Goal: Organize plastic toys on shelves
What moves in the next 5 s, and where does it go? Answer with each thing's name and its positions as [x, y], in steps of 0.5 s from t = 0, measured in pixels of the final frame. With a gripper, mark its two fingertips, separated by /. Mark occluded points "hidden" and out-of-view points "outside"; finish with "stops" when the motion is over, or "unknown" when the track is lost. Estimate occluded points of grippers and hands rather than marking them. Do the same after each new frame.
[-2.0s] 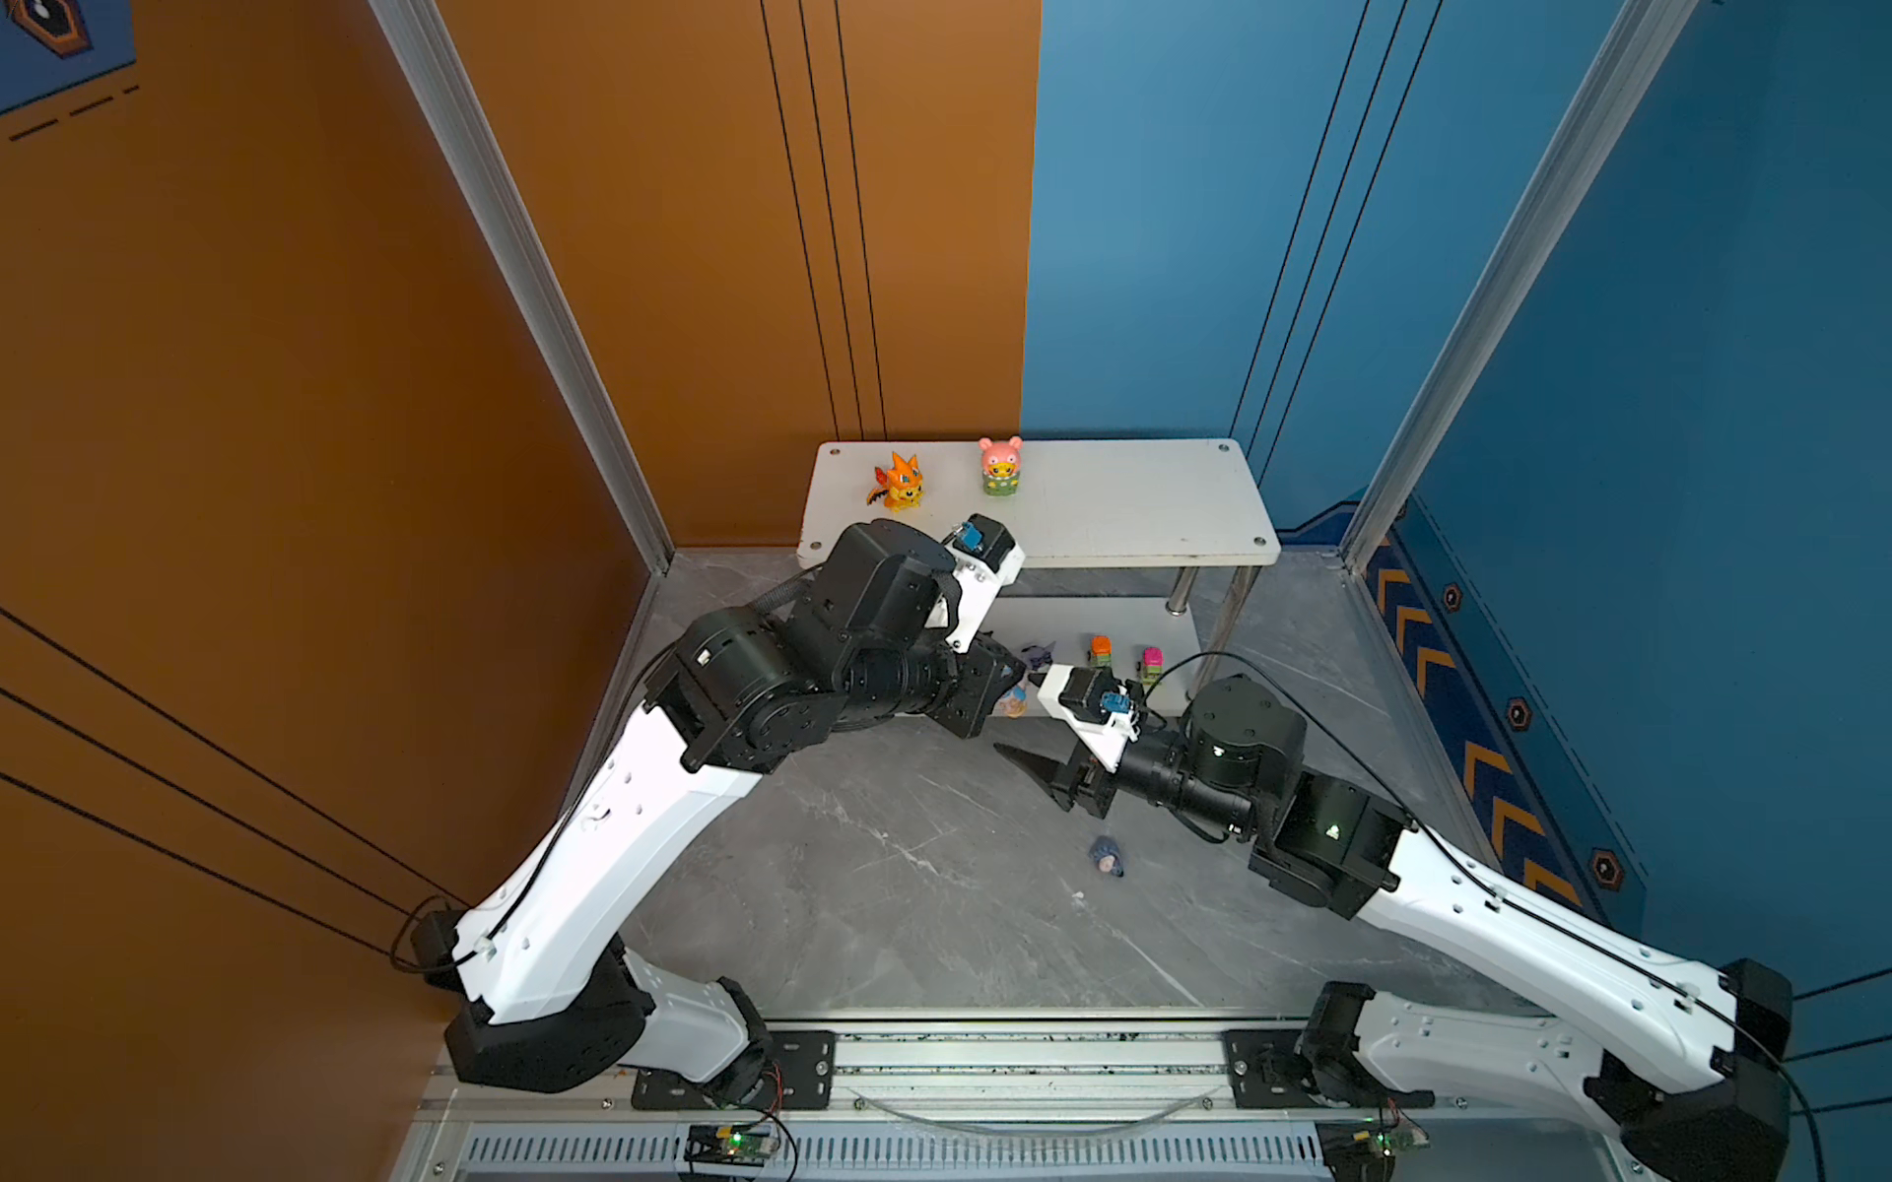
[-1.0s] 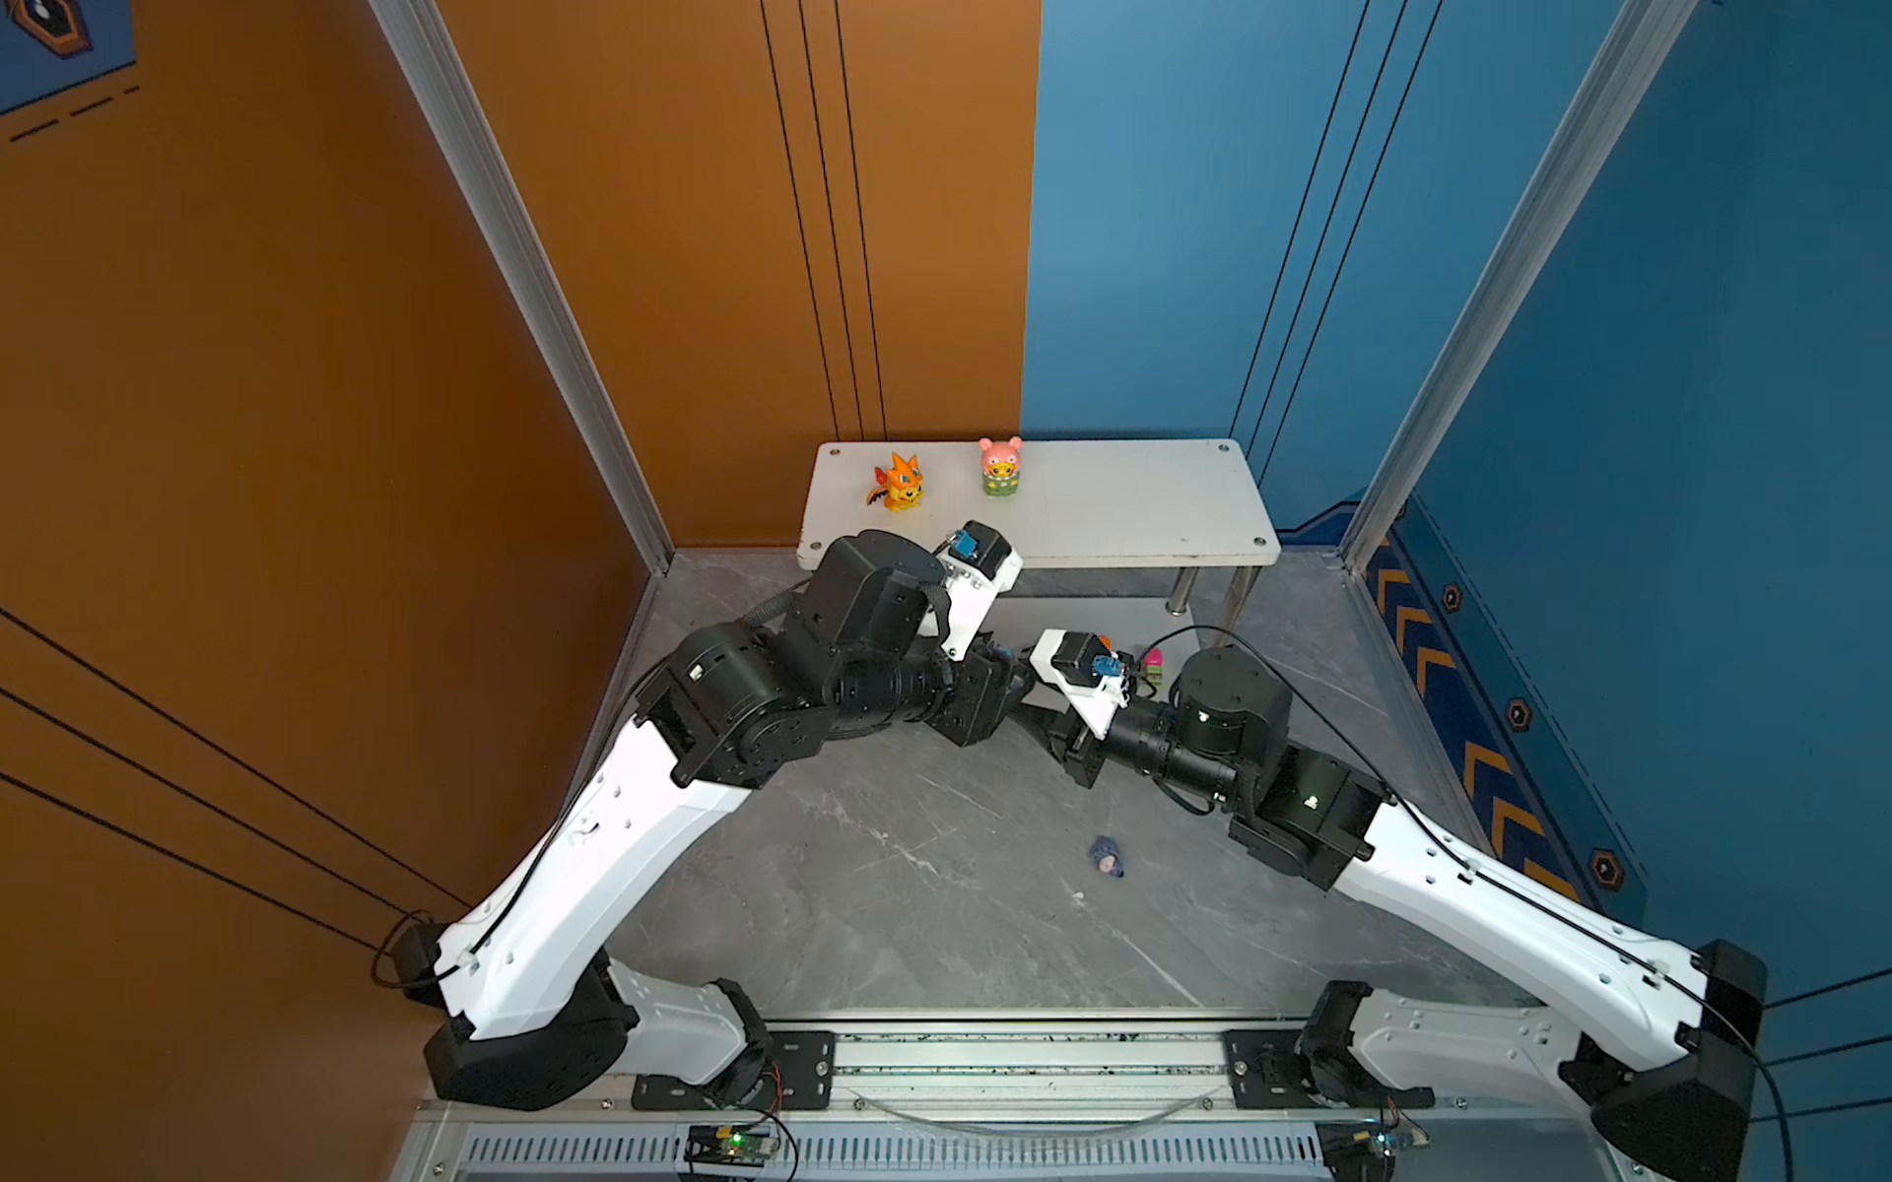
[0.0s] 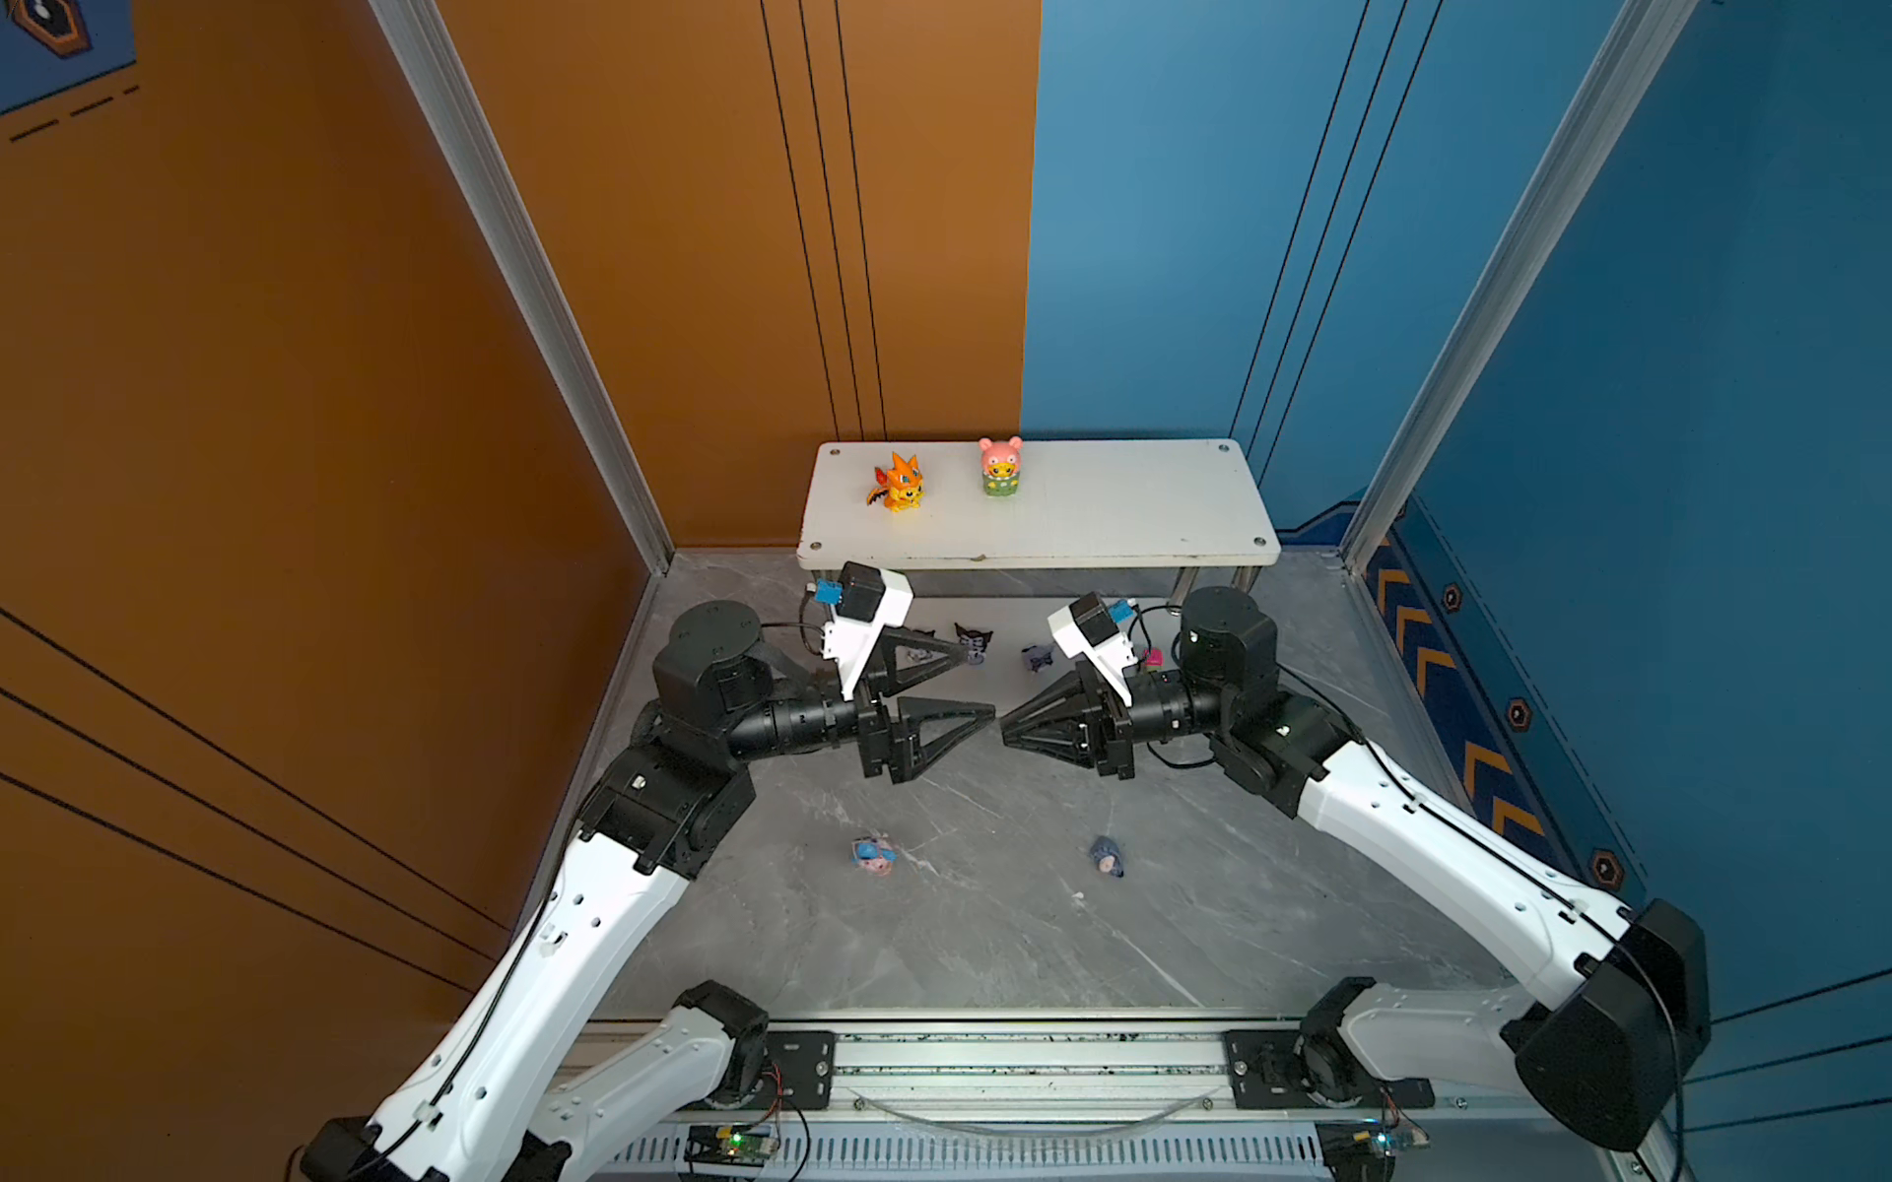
blue and pink ice cream cone toy: [872, 851] [837, 848] [837, 848] [837, 848] [836, 849] [834, 851] [834, 851] [883, 826] [988, 772] [1137, 636] [1149, 498]
robot's left gripper: [965, 654]/[991, 713] [841, 672]/[903, 695] [801, 752]/[861, 782] [824, 799]/[867, 838] [823, 837]/[861, 878] [814, 828]/[854, 864] [831, 846]/[856, 868] [850, 842]/[870, 863] [957, 778]/[977, 809] [1140, 612]/[1168, 648] [1124, 471]/[1164, 490]
robot's right gripper: [1005, 737]/[1003, 726] [974, 780]/[991, 758] [1036, 754]/[1061, 741] [1068, 761]/[1092, 750] [1083, 766]/[1107, 755] [1081, 776]/[1103, 766] [1082, 774]/[1104, 764] [1085, 774]/[1107, 763] [1093, 771]/[1115, 761] [1100, 772]/[1123, 763] [1105, 786]/[1128, 777]

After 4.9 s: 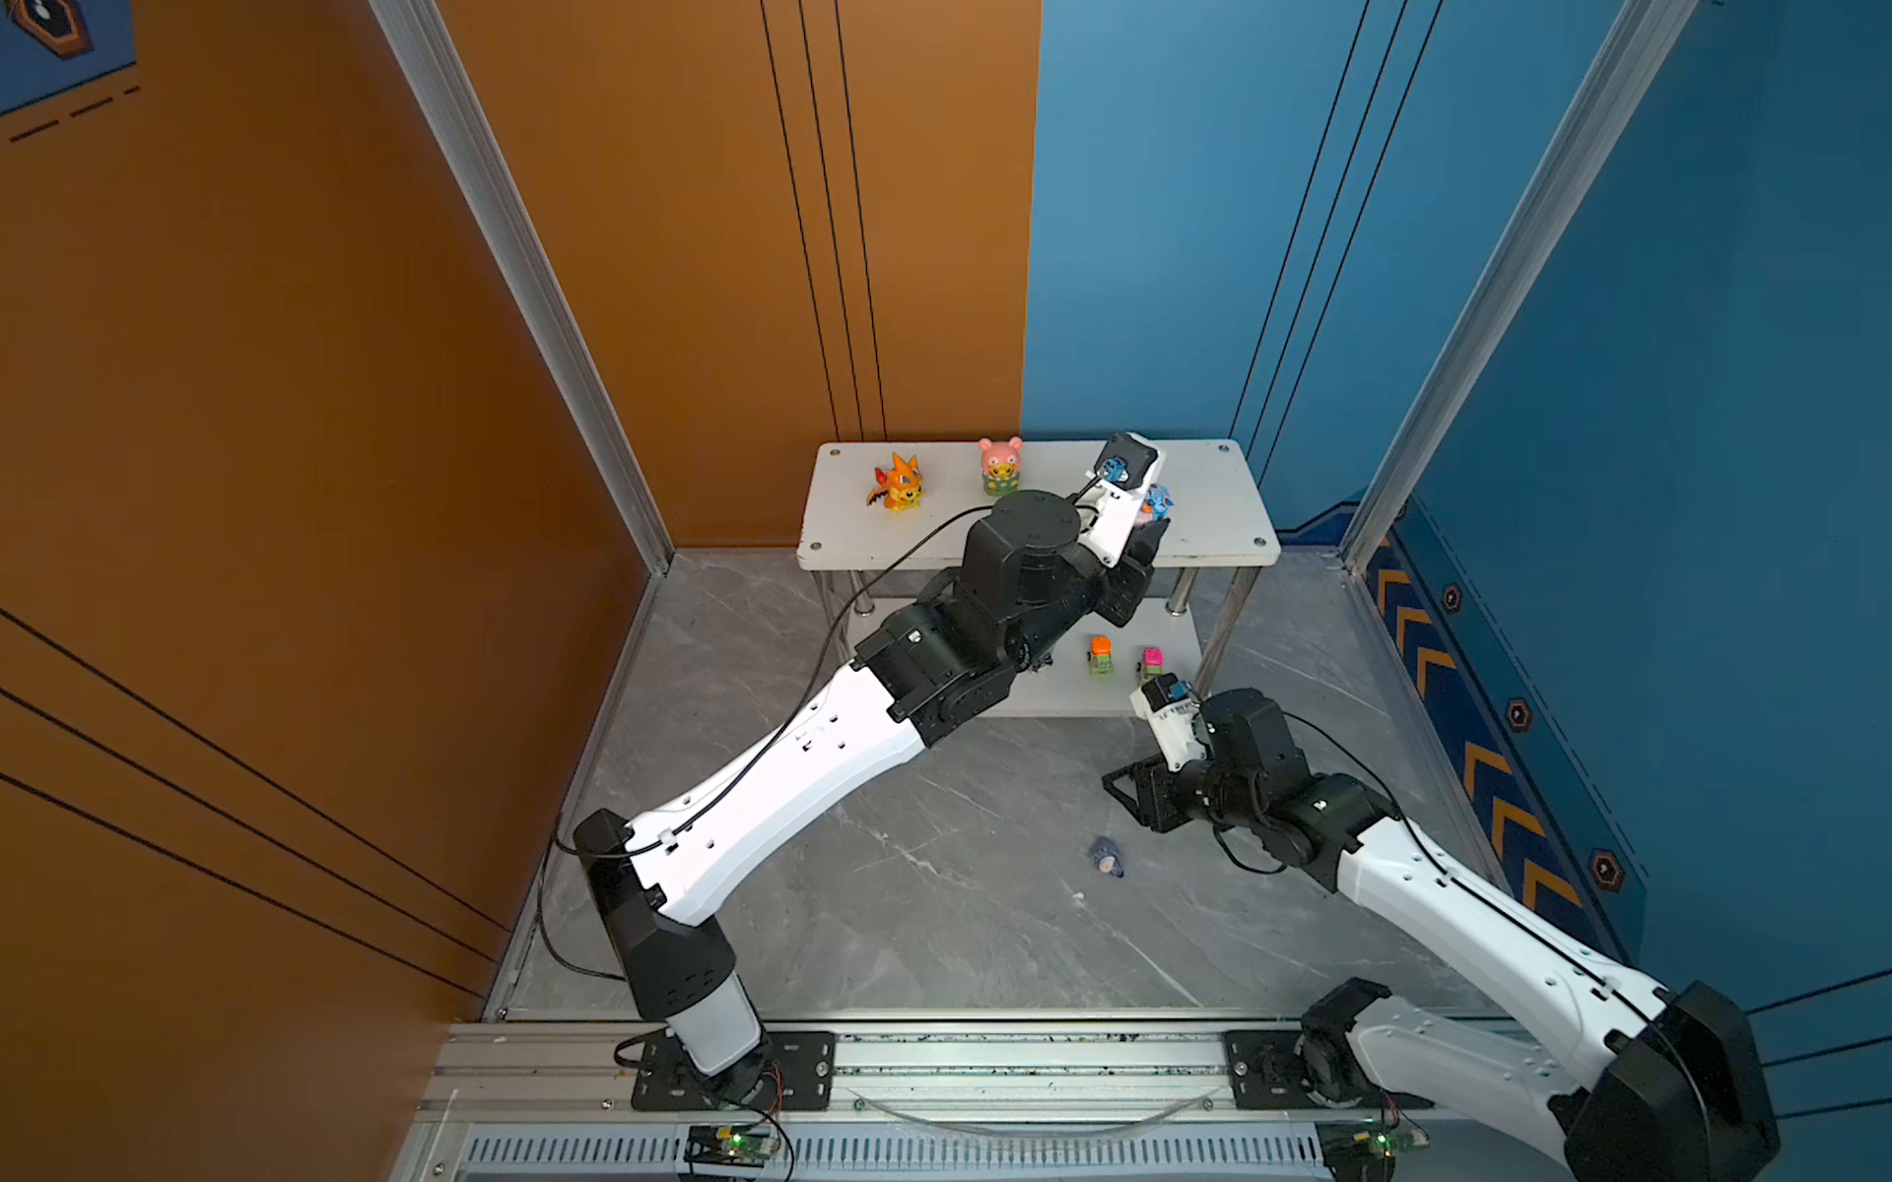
blue and pink ice cream cone toy: [1150, 508] [1146, 470] [1141, 452] [1137, 455] [1134, 464] [1131, 477] [1129, 480] [1130, 487] [1132, 496] hidden hidden
robot's left gripper: [1128, 501]/[1166, 524] [1115, 438]/[1156, 447] [1120, 447]/[1159, 450] [1113, 447]/[1152, 447] [1111, 471]/[1148, 473] [1106, 471]/[1148, 472] [1100, 471]/[1151, 472] [1094, 473]/[1156, 473] [1089, 471]/[1168, 473] [1100, 460]/[1191, 465] [1145, 462]/[1242, 478]

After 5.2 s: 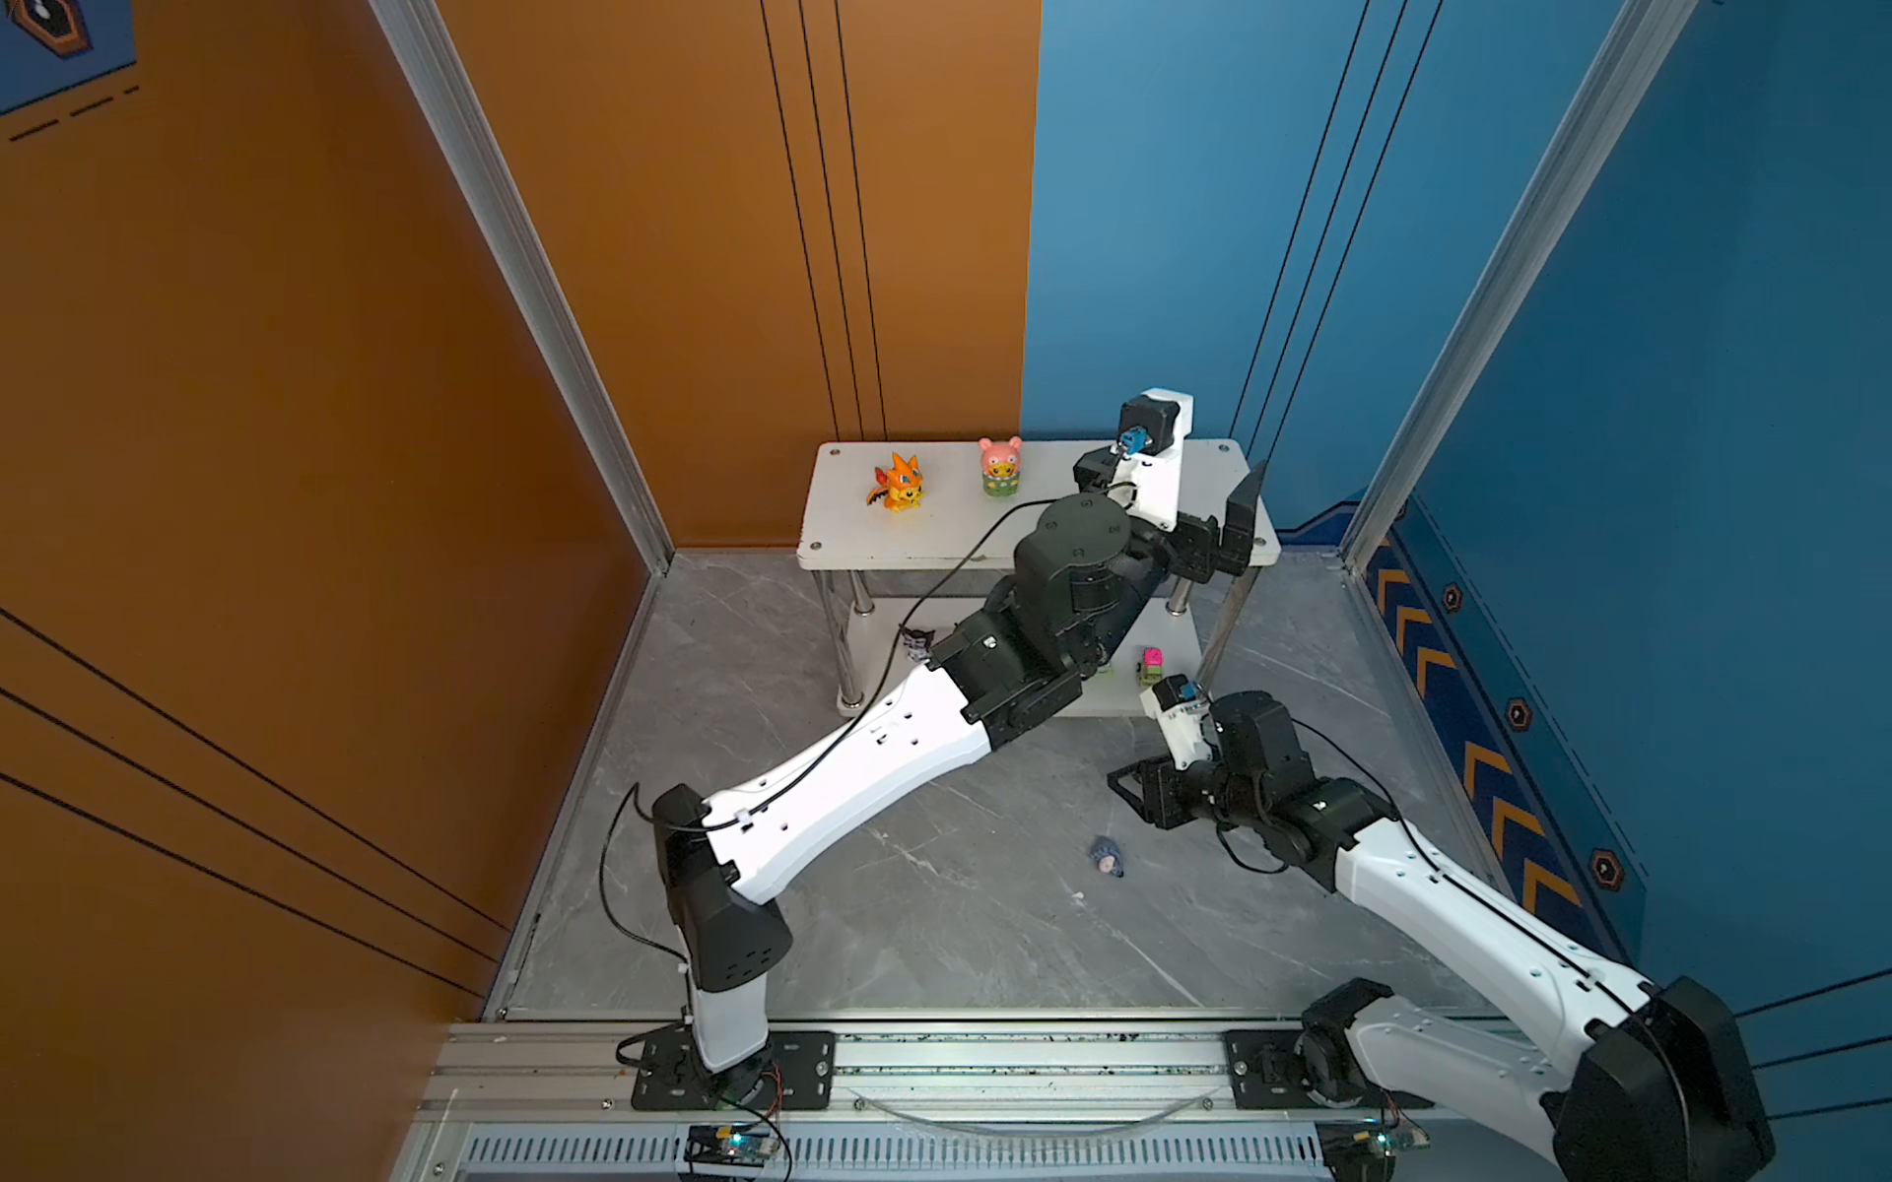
robot's left gripper: [1149, 434]/[1259, 463] [1039, 364]/[1129, 450] [1073, 433]/[1116, 498] [1101, 458]/[1130, 515] [1136, 490]/[1160, 544] [1137, 498]/[1160, 550] [1155, 496]/[1183, 562] [1151, 495]/[1177, 549] [1155, 496]/[1175, 538] [1157, 503]/[1172, 534] [1162, 489]/[1178, 521]

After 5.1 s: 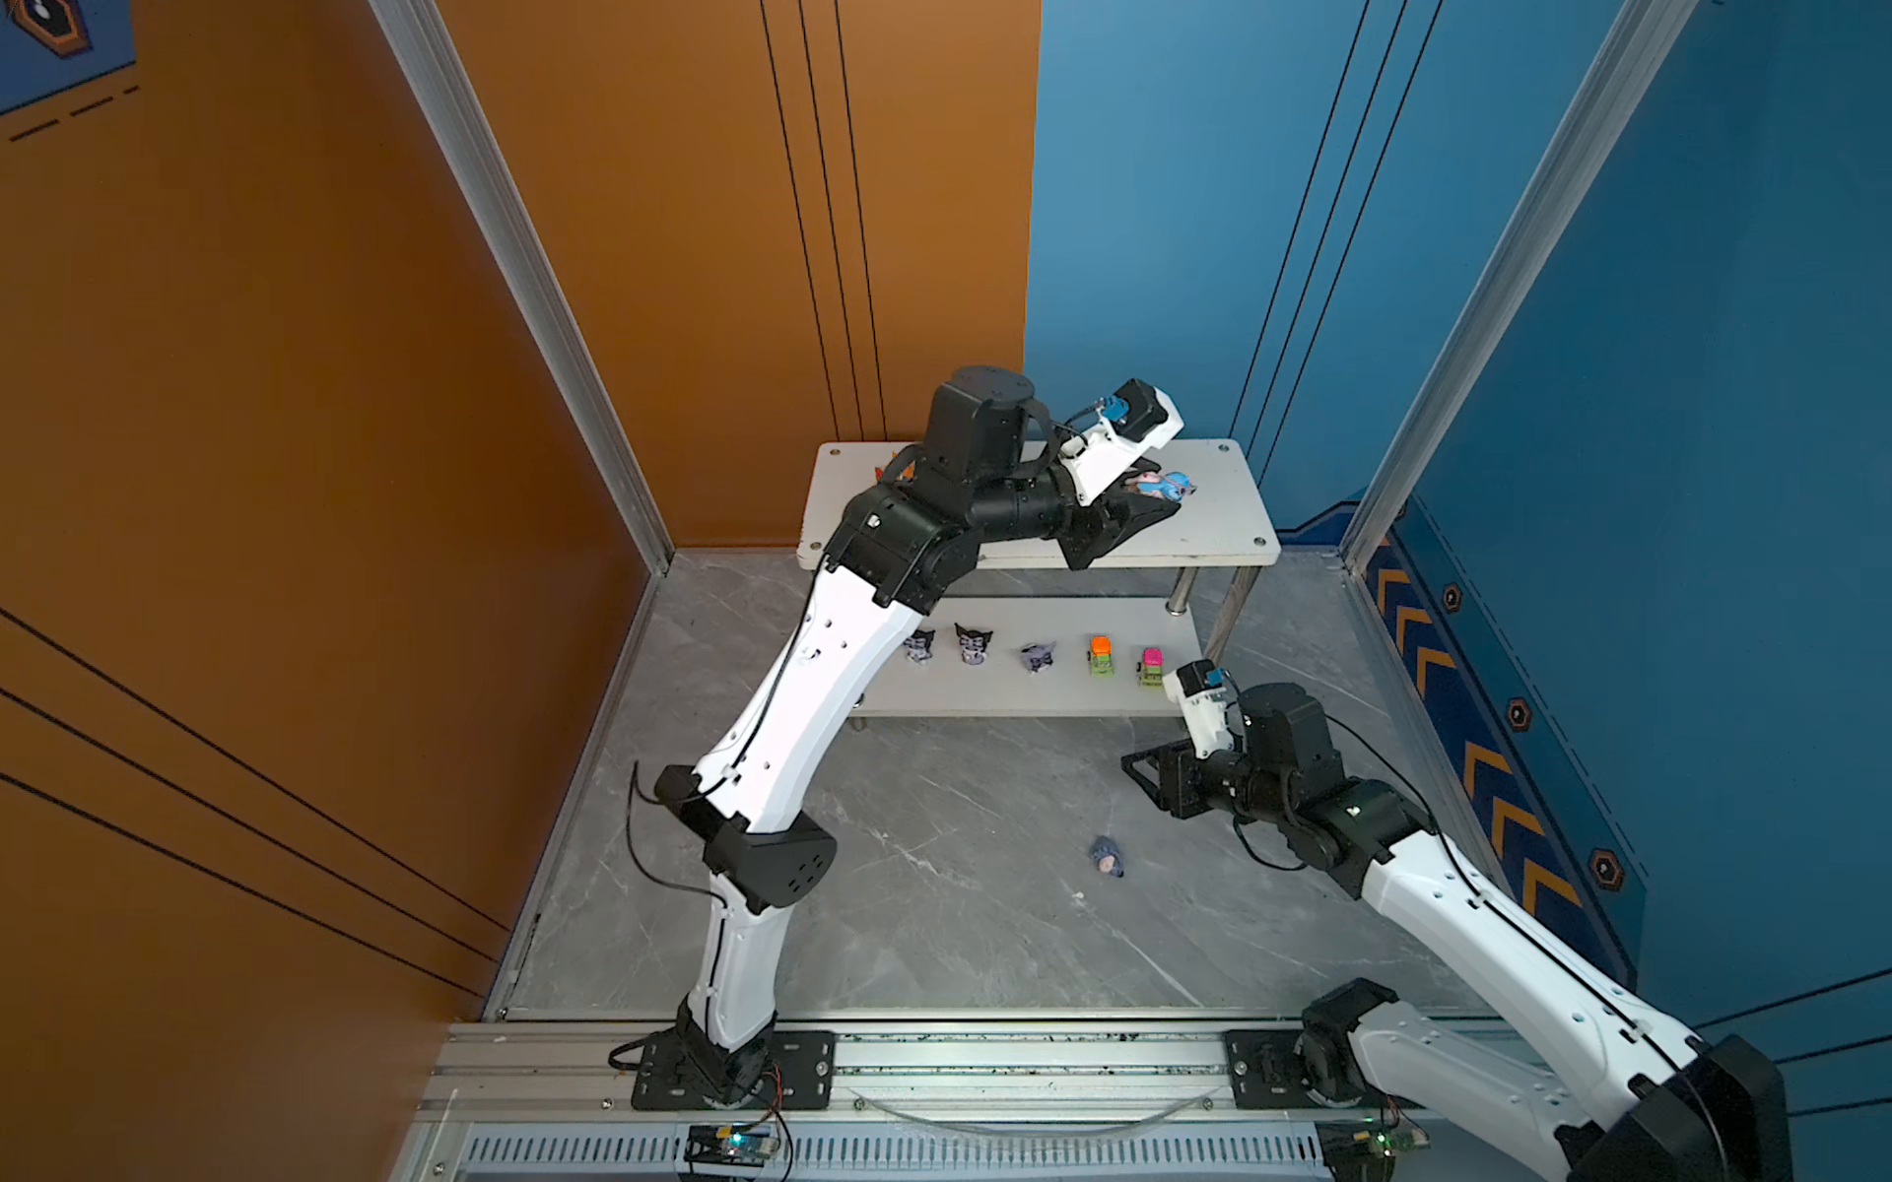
blue and pink ice cream cone toy: [1159, 485] [1099, 596] [1057, 674] [1058, 669] [1058, 666] [1058, 667] [1058, 670] [1056, 661] [1070, 640] [1076, 627] [1065, 655]
robot's left gripper: [1160, 473]/[1177, 509] [1072, 650]/[1091, 683] [1054, 662]/[1076, 692] [1060, 658]/[1082, 687] [1061, 654]/[1083, 683] [1059, 654]/[1081, 683] [1058, 648]/[1092, 695] [1047, 643]/[1082, 695] [1043, 642]/[1082, 701] [1010, 632]/[1064, 708] [1028, 642]/[1070, 716]
robot's right gripper: [1123, 763]/[1146, 757] [1154, 695]/[1177, 690] [1116, 668]/[1133, 672] [1078, 655]/[1097, 659] [1062, 662]/[1078, 664] [1062, 660]/[1074, 661] [1065, 656]/[1076, 656] [1074, 648]/[1085, 647] [1082, 645]/[1094, 645] [1108, 574]/[1124, 569] [1082, 647]/[1097, 641]

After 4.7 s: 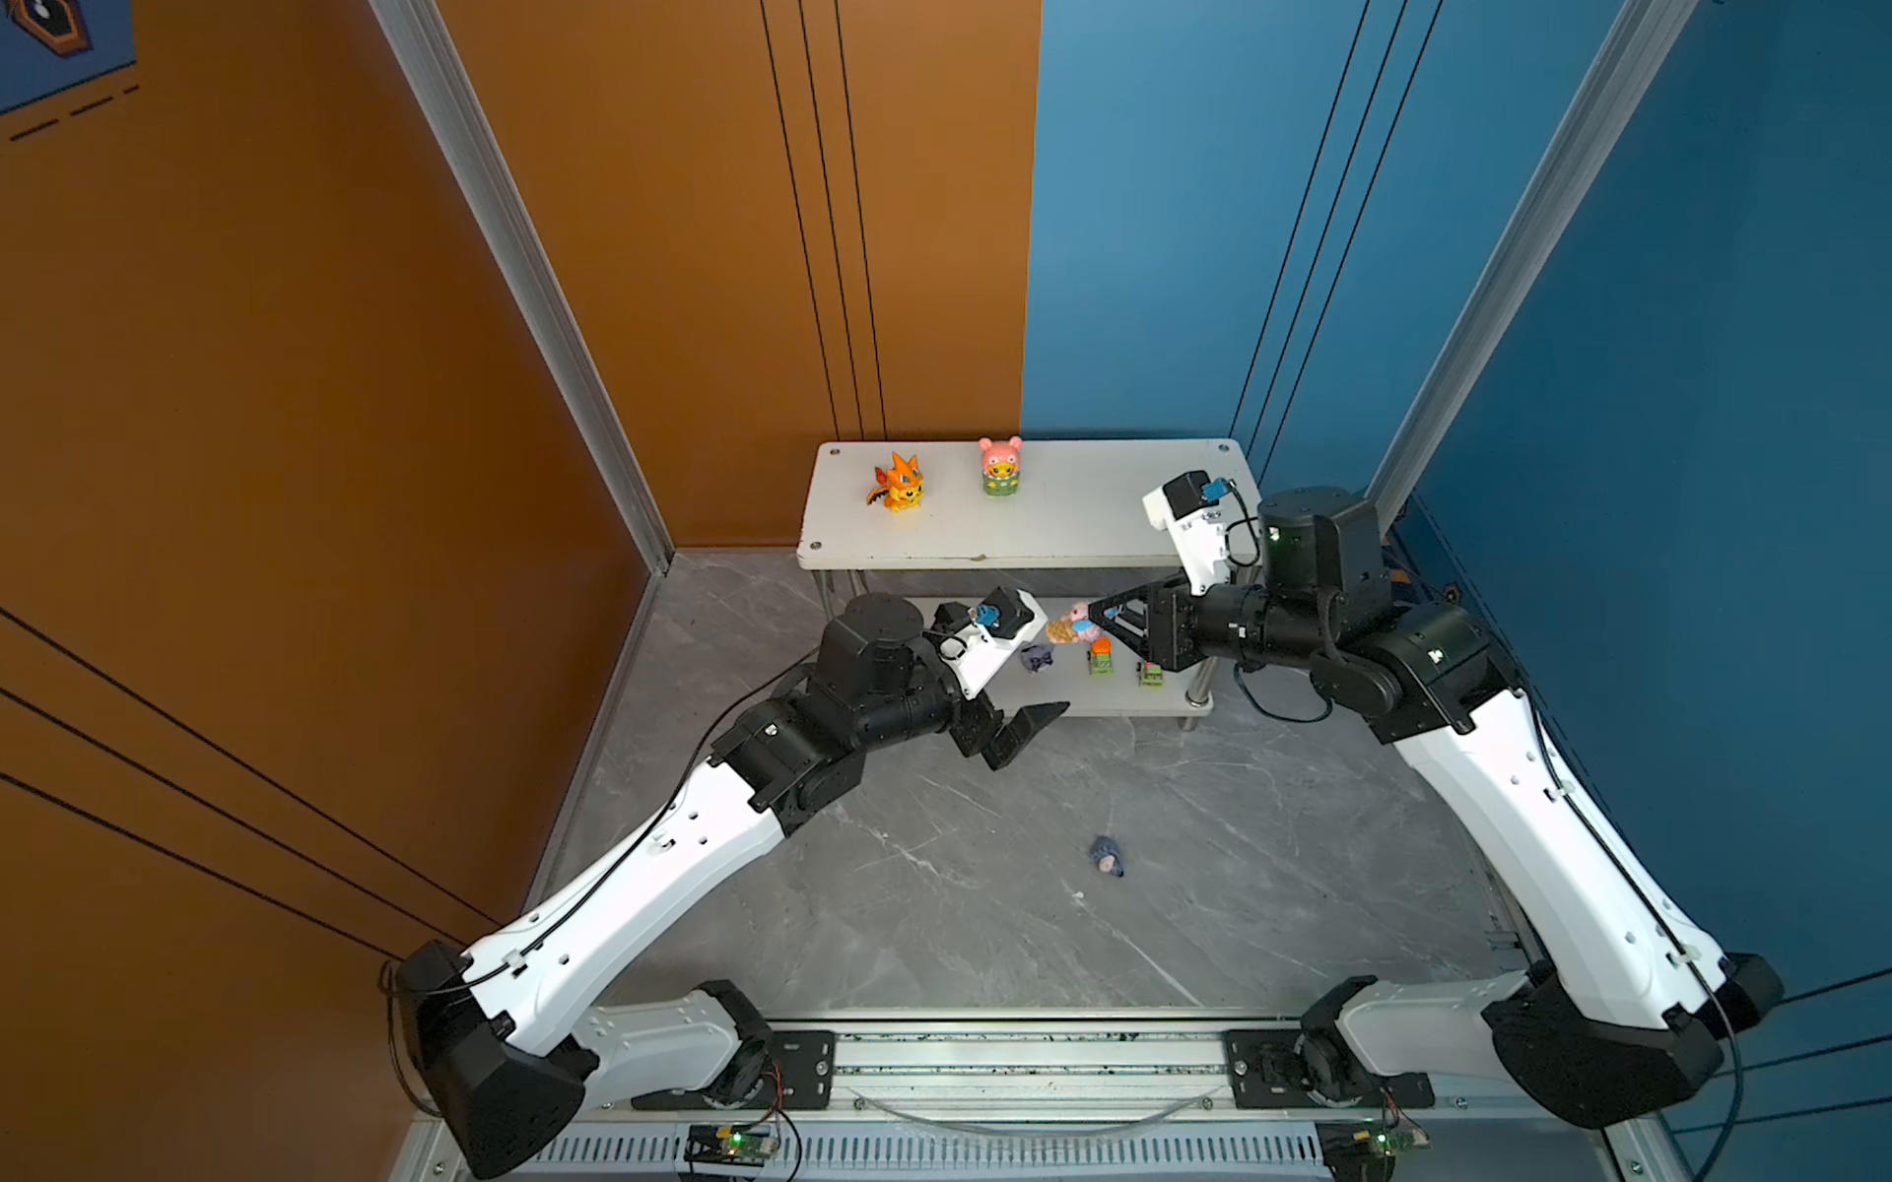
blue and pink ice cream cone toy: [1076, 624] [1058, 677] [1055, 680] [1061, 683] [1076, 647] [1076, 639] [1076, 630] [1076, 624] [1076, 621] [1103, 538] [1085, 461]
robot's left gripper: [1010, 628]/[1063, 705] [1039, 657]/[1067, 712] [1045, 675]/[1060, 705] [1051, 688]/[1062, 710] [1051, 662]/[1066, 681] [1055, 649]/[1072, 665] [1057, 645]/[1074, 662] [1057, 644]/[1074, 660] [1042, 630]/[1094, 679] [970, 615]/[1041, 676] [949, 638]/[1018, 696]
robot's right gripper: [1093, 610]/[1110, 605] [1078, 661]/[1092, 655] [1079, 660]/[1093, 655] [1075, 667]/[1094, 660] [1082, 676]/[1114, 669] [1085, 639]/[1114, 636] [1060, 635]/[1088, 630] [1062, 633]/[1078, 628] [1064, 628]/[1081, 621] [1088, 546]/[1115, 536] [1068, 469]/[1101, 455]

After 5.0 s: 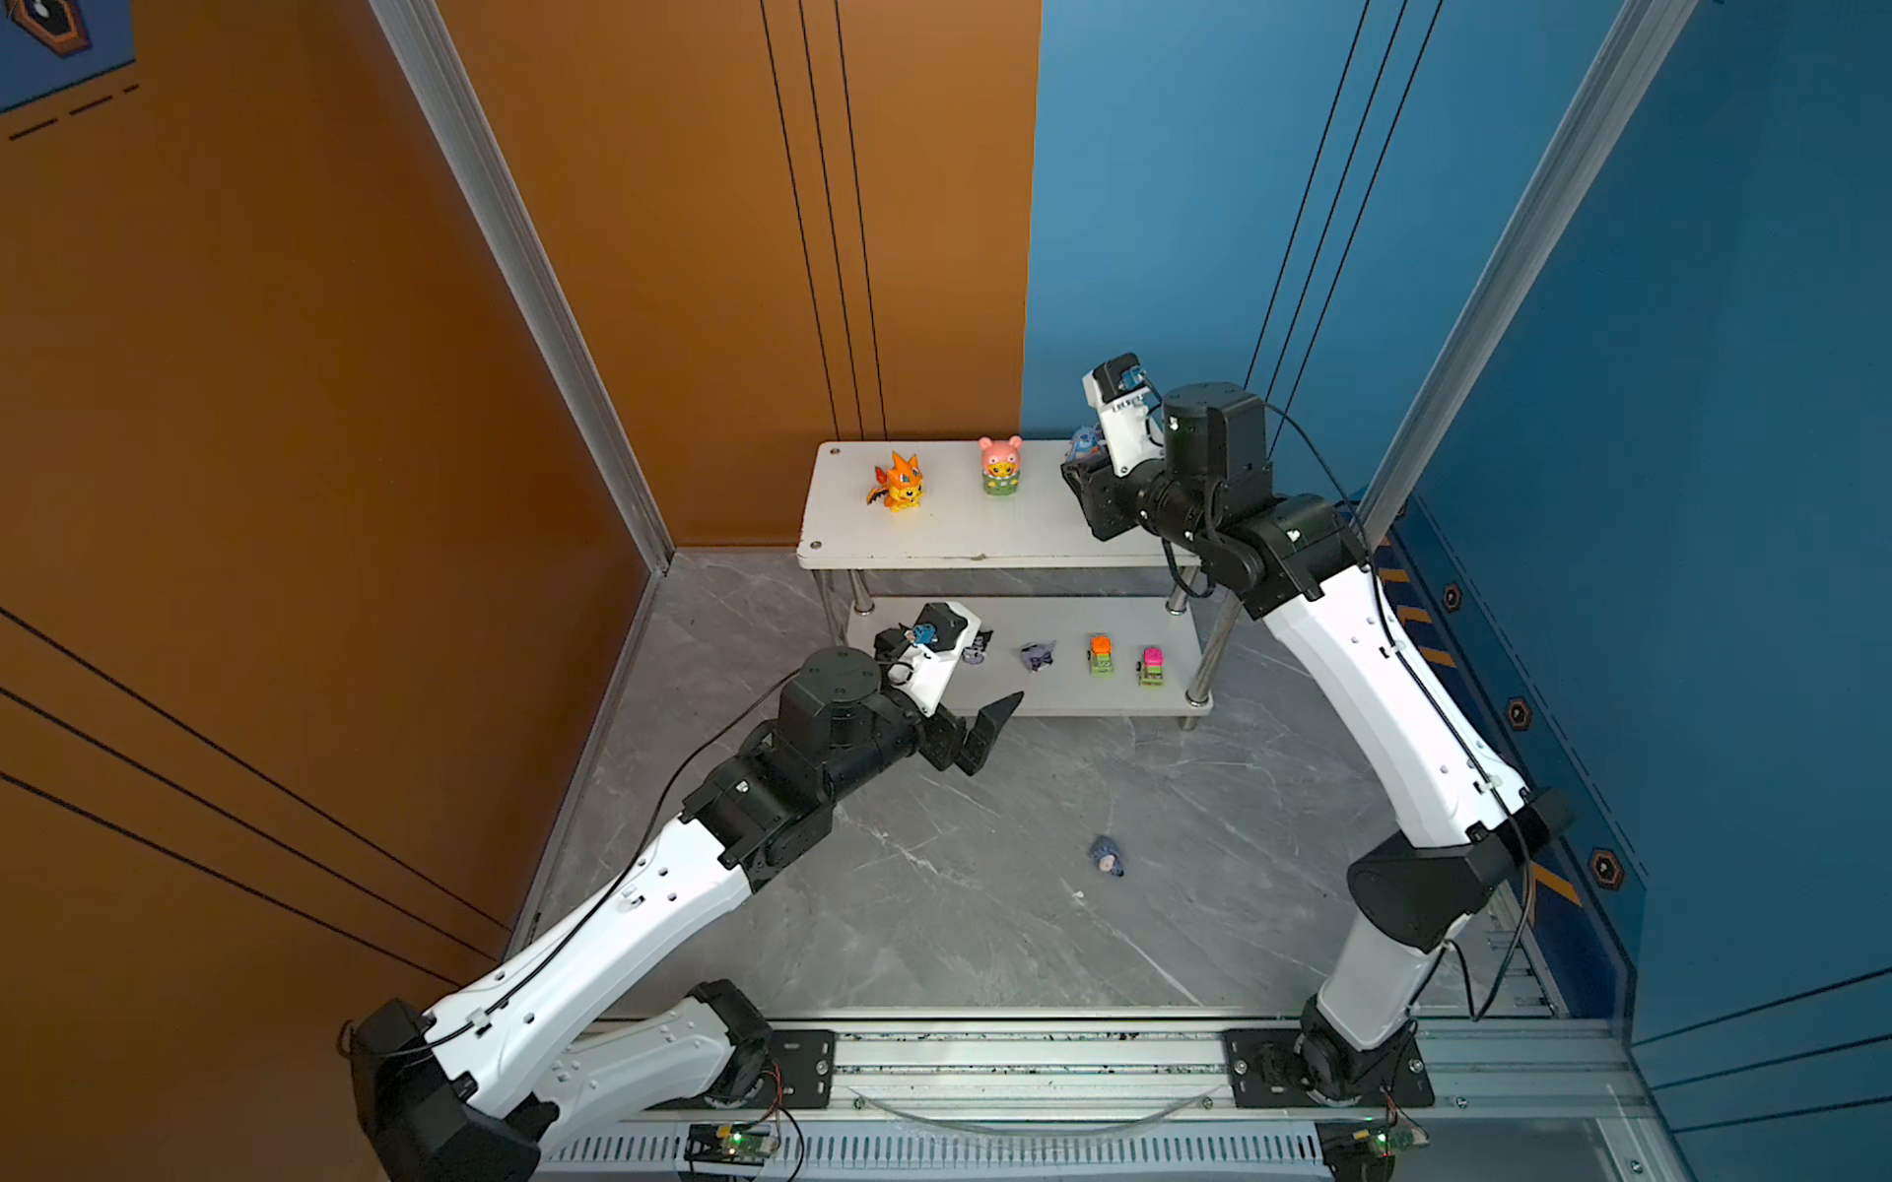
robot's left gripper: [949, 638]/[1018, 696] [937, 645]/[1004, 699] [930, 643]/[998, 696] [929, 645]/[996, 697] [928, 645]/[996, 696] [929, 645]/[996, 697] [960, 652]/[1022, 712] [1055, 765]/[1095, 836] [996, 788]/[1040, 856] [963, 775]/[1013, 836] [964, 762]/[1014, 821]
robot's right gripper: [1068, 469]/[1101, 455] [1070, 463]/[1102, 446] [1083, 466]/[1115, 451] [1074, 469]/[1105, 456] [1074, 479]/[1119, 462] [1072, 497]/[1131, 475] [1155, 566]/[1219, 541] [1201, 713]/[1259, 695] [1121, 876]/[1166, 859] [1095, 871]/[1132, 858] [1099, 870]/[1127, 862]

